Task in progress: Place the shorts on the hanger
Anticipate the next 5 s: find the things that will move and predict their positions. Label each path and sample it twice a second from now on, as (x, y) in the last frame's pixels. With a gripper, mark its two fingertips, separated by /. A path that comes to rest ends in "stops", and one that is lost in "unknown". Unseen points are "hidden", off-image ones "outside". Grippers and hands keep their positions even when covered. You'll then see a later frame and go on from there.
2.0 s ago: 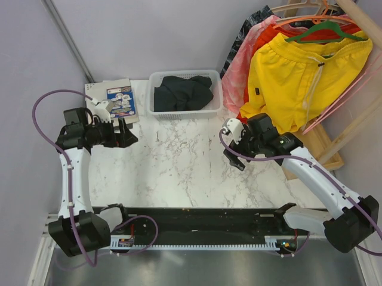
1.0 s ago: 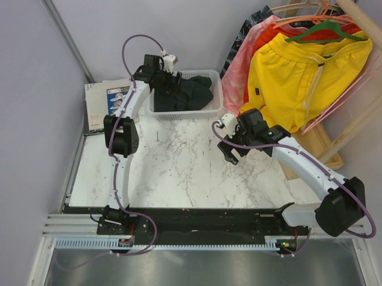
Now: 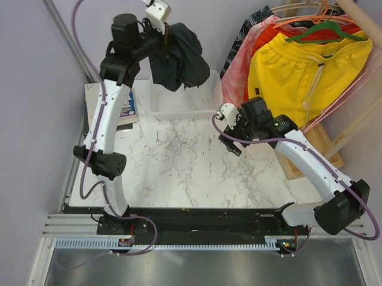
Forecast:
black shorts: (178, 58) (188, 107) (169, 144) (162, 154) (162, 154) (172, 159) (199, 172) (188, 189) (186, 186) stops
robot's left gripper: (178, 38)/(178, 38) (183, 83)/(183, 83) (156, 140)/(159, 142) (150, 124)/(159, 142) (191, 167)/(189, 186) (195, 175)/(195, 175) (195, 148)/(195, 148) (166, 154)/(166, 154) (160, 152)/(160, 153) stops
robot's right gripper: (229, 149)/(240, 132) (232, 147)/(243, 128) (229, 161)/(239, 144) (221, 163)/(231, 153) (222, 152)/(233, 145) (223, 150)/(235, 143) (226, 140)/(240, 132) (226, 148)/(235, 140) (203, 185)/(205, 172) (185, 209)/(180, 191) (190, 207)/(190, 206)

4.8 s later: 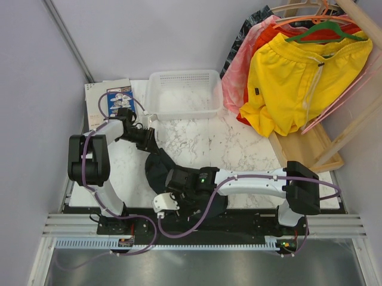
black shorts: (186, 186) (187, 184) (188, 183) (190, 183) (190, 183) (191, 180) (198, 122) (196, 143) (197, 154) (197, 159) (198, 160)
robot's left gripper: (159, 153)/(161, 153) (152, 153)/(154, 155) (148, 161)/(151, 173) (165, 150)/(163, 165) (165, 158)/(162, 168) (158, 154)/(158, 154) (145, 86)/(145, 86) (151, 146)/(151, 146) (158, 157)/(158, 157) (163, 179)/(163, 184) (170, 162)/(170, 181)
robot's right gripper: (187, 213)/(181, 199) (203, 184)/(203, 184) (219, 161)/(219, 161) (219, 162)/(219, 162) (219, 162)/(219, 162) (225, 150)/(225, 150) (244, 75)/(244, 75) (243, 127)/(243, 127) (234, 149)/(234, 149) (235, 180)/(234, 173) (228, 166)/(229, 142)

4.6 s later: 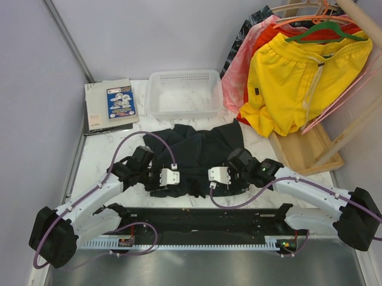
pink wire hanger: (349, 92) (349, 92) (349, 92) (349, 92) (349, 92) (346, 91) (335, 92) (309, 103) (264, 126) (225, 147) (213, 163)
robot's left gripper: (164, 178)/(164, 187) (171, 157)/(172, 177) (173, 140)/(180, 163) (177, 134)/(185, 156) (181, 132)/(188, 153) (182, 130)/(189, 151) (182, 130)/(189, 151) (182, 130)/(189, 150) (176, 136)/(185, 158) (176, 133)/(181, 157) (185, 147)/(186, 157)
robot's right gripper: (236, 185)/(234, 171) (228, 157)/(231, 132) (261, 112)/(288, 92) (332, 106)/(355, 124) (319, 101)/(334, 119) (330, 101)/(330, 101) (328, 90)/(328, 90) (305, 112)/(305, 112) (264, 165)/(264, 165) (253, 159)/(253, 159) (237, 171)/(237, 171)

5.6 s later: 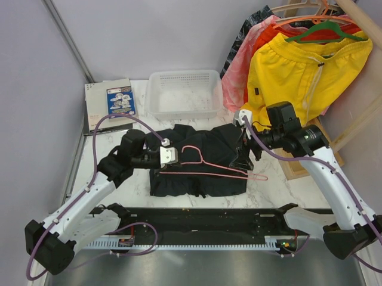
pink wire hanger: (208, 169) (207, 166) (220, 163) (229, 160) (228, 157) (225, 156) (220, 160) (206, 164) (202, 164) (200, 162) (198, 164)
robot's left gripper: (182, 165)/(182, 165) (182, 166)/(182, 166) (180, 163)/(180, 167) (166, 158)/(169, 167) (171, 162)/(169, 169) (167, 174)/(167, 174) (169, 177)/(169, 177) (171, 179)/(171, 179) (156, 160)/(159, 172) (160, 171)/(161, 179) (165, 174)/(165, 175)
robot's right gripper: (230, 165)/(234, 147) (206, 162)/(206, 146) (202, 158)/(202, 158) (223, 150)/(223, 150) (222, 150)/(222, 150) (217, 148)/(217, 148) (212, 154)/(212, 154) (197, 160)/(197, 160) (192, 159)/(192, 159) (189, 156)/(189, 156) (188, 160)/(187, 154)

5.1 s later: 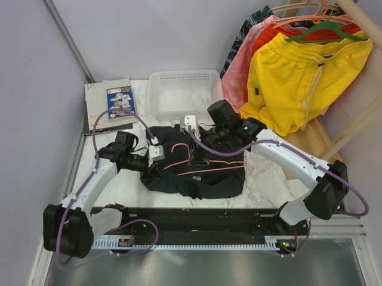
black shorts: (196, 162) (196, 162) (196, 162) (195, 160) (195, 159) (195, 157) (195, 156) (195, 157) (195, 157) (195, 156) (197, 152)
pink wire hanger: (198, 164) (196, 173) (196, 175) (195, 170) (193, 165) (192, 162) (194, 160) (195, 157) (195, 155) (196, 155) (204, 150)
robot's left gripper: (165, 175)/(165, 175) (163, 178)/(163, 178) (164, 179)/(164, 179) (161, 179)/(161, 179) (159, 174)/(159, 174) (158, 172)/(158, 172) (163, 166)/(163, 166) (164, 165)/(164, 165) (165, 165)/(165, 165) (164, 165)/(164, 165) (162, 156)/(162, 159)
robot's right gripper: (189, 163)/(188, 148) (212, 143)/(220, 132) (220, 176)/(225, 168) (234, 173)/(234, 173) (244, 163)/(244, 163) (245, 159)/(245, 159) (240, 144)/(240, 143) (229, 144)/(234, 132) (202, 158)/(204, 144) (193, 152)/(193, 152) (203, 147)/(203, 147)

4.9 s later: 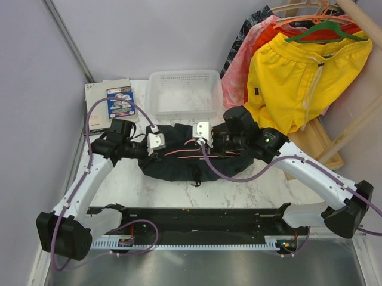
black shorts: (196, 153) (204, 149) (214, 145) (216, 159) (218, 165) (218, 169) (218, 170) (217, 167) (219, 162) (225, 156) (240, 155)
pink wire hanger: (202, 153) (212, 139) (222, 130) (220, 138) (219, 143) (210, 153) (213, 153) (216, 147) (221, 140) (235, 128) (257, 121)
robot's left gripper: (163, 158)/(163, 160) (157, 149)/(158, 153) (171, 111)/(175, 127) (215, 121)/(215, 135) (221, 133)/(221, 133) (211, 142)/(211, 142) (217, 142)/(217, 142) (220, 137)/(220, 137) (225, 127)/(225, 127) (220, 98)/(225, 125) (196, 92)/(208, 119)
robot's right gripper: (200, 148)/(200, 148) (208, 141)/(208, 141) (224, 124)/(224, 124) (222, 130)/(222, 130) (216, 143)/(226, 134) (224, 171)/(230, 163) (227, 170)/(229, 167) (229, 168)/(231, 167) (231, 161)/(231, 161) (246, 148)/(246, 148) (273, 139)/(273, 139)

